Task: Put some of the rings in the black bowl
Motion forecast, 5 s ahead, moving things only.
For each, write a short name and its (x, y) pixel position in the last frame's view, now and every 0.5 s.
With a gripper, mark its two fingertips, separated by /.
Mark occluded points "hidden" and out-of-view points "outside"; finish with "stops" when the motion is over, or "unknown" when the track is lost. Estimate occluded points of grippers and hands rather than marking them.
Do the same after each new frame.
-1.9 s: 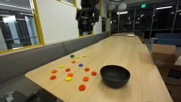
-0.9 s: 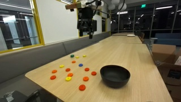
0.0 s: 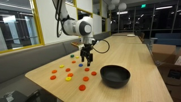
red ring: (87, 69) (87, 69) (87, 69) (87, 69) (87, 69) (87, 69) (87, 69) (93, 67) (100, 64) (104, 70) (108, 75)
gripper: (89, 66)/(83, 62) (89, 68)/(84, 64) (88, 69)/(83, 65) (89, 72)/(85, 67) (89, 72)/(85, 67) (89, 72)/(86, 68) (88, 70)/(86, 68) (95, 68)/(94, 65) (102, 66)/(101, 63) (106, 68)/(105, 65) (104, 70)/(104, 64)

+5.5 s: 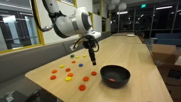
gripper: (95, 65)/(93, 59) (85, 69)/(83, 62) (94, 72)/(92, 65) (93, 70)/(90, 64) (95, 72)/(92, 67) (95, 73)/(92, 68) (96, 75)/(93, 69) (95, 75)/(92, 69) (94, 75)/(92, 69) (94, 75)/(92, 71) (94, 74)/(93, 71)

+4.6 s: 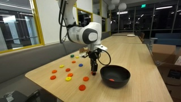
red ring: (112, 80) (112, 80) (112, 80) (112, 80) (112, 80) (112, 81) (115, 81) (117, 81) stops
red ring: (94, 73) (93, 72) (94, 68) (98, 66) (99, 65) (102, 65) (107, 70) (113, 76) (114, 77) stops
gripper: (94, 75)/(93, 71) (94, 74)/(93, 71) (95, 70)/(94, 67) (99, 68)/(98, 65) (99, 66)/(98, 64) (102, 66)/(102, 64) (104, 70)/(104, 66) (93, 70)/(93, 64) (73, 70)/(76, 64) (71, 72)/(77, 66) (72, 75)/(80, 69)

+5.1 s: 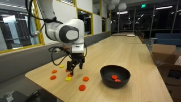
gripper: (72, 75)/(80, 69) (72, 77)/(82, 72) (72, 79)/(83, 74) (75, 81)/(86, 75) (77, 82)/(87, 75) (78, 82)/(88, 75) (81, 82)/(90, 75) (82, 78)/(90, 71) (80, 81)/(89, 74) stops

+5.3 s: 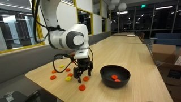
orange ring: (86, 79) (86, 79) (86, 79) (86, 79) (86, 79) (85, 79) (85, 79) (84, 80) (88, 76) (94, 68) (98, 66)
gripper: (80, 82)/(89, 76) (81, 82)/(90, 75) (81, 81)/(90, 74) (78, 81)/(88, 74) (78, 83)/(88, 76) (78, 83)/(88, 77) (79, 84)/(87, 78) (82, 82)/(86, 79) (86, 78)/(90, 75) (93, 70)/(95, 67) (97, 68)/(99, 64)

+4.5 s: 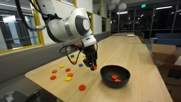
orange ring: (94, 68) (98, 66) (103, 70) (115, 78) (111, 79) stops
gripper: (93, 70)/(95, 66) (97, 68)/(100, 65) (100, 71)/(103, 68) (99, 74)/(104, 69) (92, 68)/(98, 62) (77, 64)/(82, 59) (79, 63)/(82, 58) (83, 61)/(85, 57) (83, 62)/(84, 59) (83, 63)/(83, 59) (82, 65)/(83, 61)

